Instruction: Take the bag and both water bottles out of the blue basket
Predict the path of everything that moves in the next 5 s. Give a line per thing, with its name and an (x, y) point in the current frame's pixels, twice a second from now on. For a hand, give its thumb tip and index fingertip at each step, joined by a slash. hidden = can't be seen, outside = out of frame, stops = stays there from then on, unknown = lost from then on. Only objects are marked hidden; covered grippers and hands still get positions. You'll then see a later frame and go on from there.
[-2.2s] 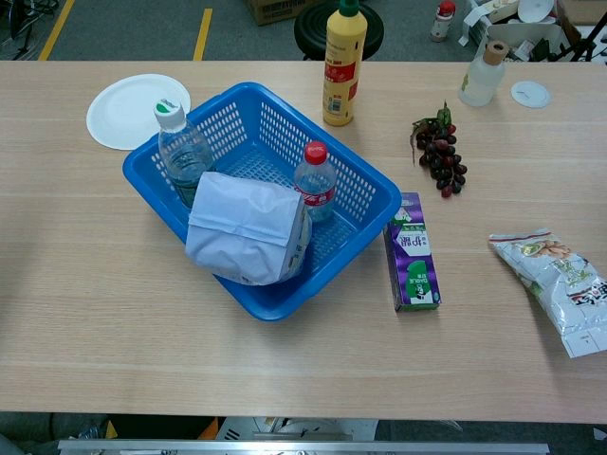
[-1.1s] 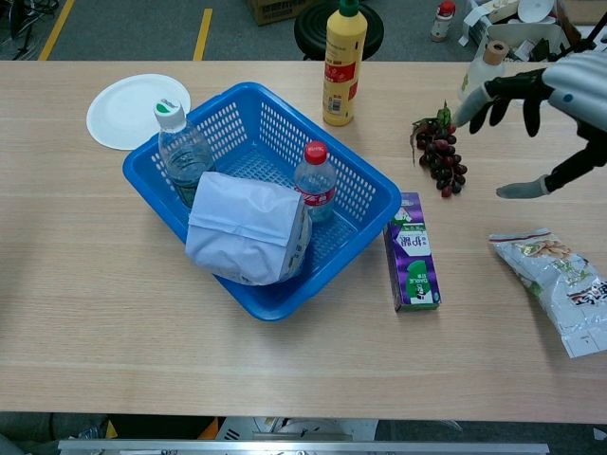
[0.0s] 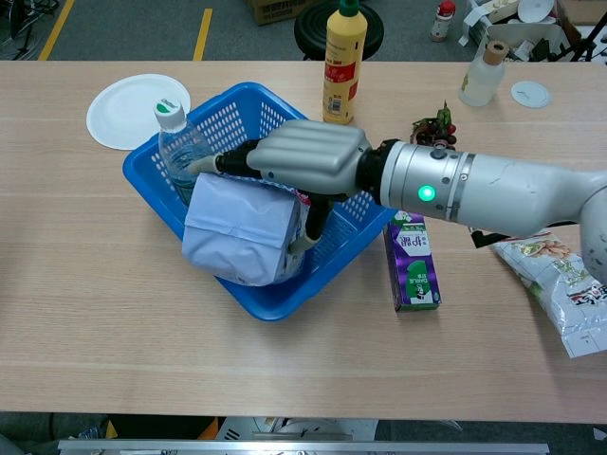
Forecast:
pale blue soft bag: (245, 229) (244, 212) (258, 123) (401, 62) (526, 85) (522, 148) (482, 191) stops
right robot hand: (290, 250)/(191, 169) (279, 229)/(211, 157) (310, 150)/(240, 41) (445, 84)/(388, 0) (556, 101)/(501, 22) (566, 135)/(515, 46) (496, 147)/(433, 46) (394, 173)/(324, 79) (344, 187)/(283, 99) (320, 198)/(268, 121) (313, 207)/(269, 147)

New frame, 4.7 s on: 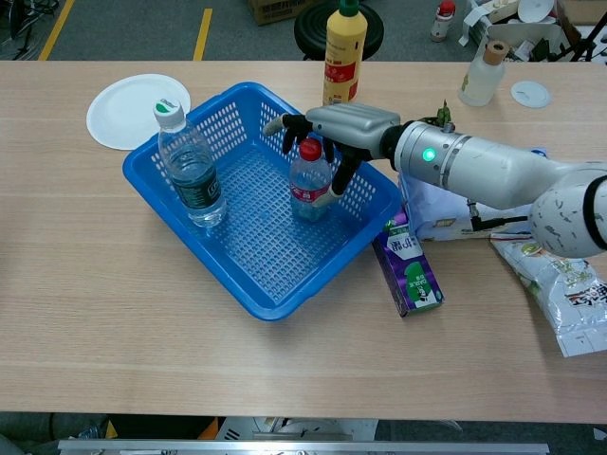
small red-capped water bottle: (310, 180) (309, 183) (319, 187) (310, 181) (361, 111) (406, 92) (410, 124) (401, 144) stops
right robot hand: (314, 204)/(265, 132) (312, 209)/(271, 156) (314, 207)/(297, 177) (301, 198)/(291, 166) (351, 128)/(343, 91) (395, 108)/(389, 73) (399, 136)/(395, 107) (390, 155)/(368, 91) (415, 122)/(380, 20) (509, 58)/(509, 1) (551, 49)/(568, 0)
left robot hand: outside outside outside outside outside outside outside outside outside (4, 175)/(4, 67) (66, 173)/(72, 80)

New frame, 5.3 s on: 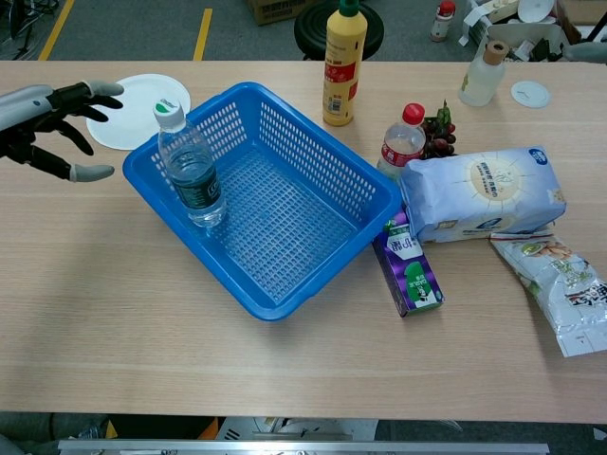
green-label water bottle: (190, 165) (190, 165) (195, 165) (205, 164) (204, 164) (181, 140) (86, 79) (19, 118) (33, 172) (46, 192) (63, 191)
right robot hand: (565, 53)/(588, 0) (580, 57)/(601, 0) (595, 58)/(605, 0) (603, 58)/(605, 0) outside outside outside (601, 63)/(605, 0) (598, 71)/(605, 0) (597, 77)/(605, 0) (598, 78)/(605, 0)
left robot hand: (113, 171)/(122, 90) (162, 162)/(171, 97) (194, 158)/(201, 98) (208, 170)/(218, 103) (208, 168)/(217, 123) (187, 142)/(194, 109) (78, 64)/(85, 34) (10, 99)/(12, 63) (28, 163)/(29, 124) (40, 188)/(41, 148) (39, 198)/(29, 126)

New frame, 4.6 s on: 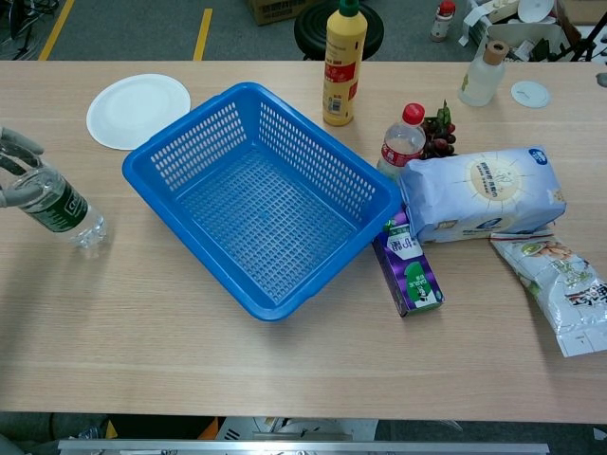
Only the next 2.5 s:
green-label water bottle: (47, 194) (66, 191) stops
left robot hand: (41, 191)/(43, 151) (39, 199)/(26, 120) outside outside outside outside

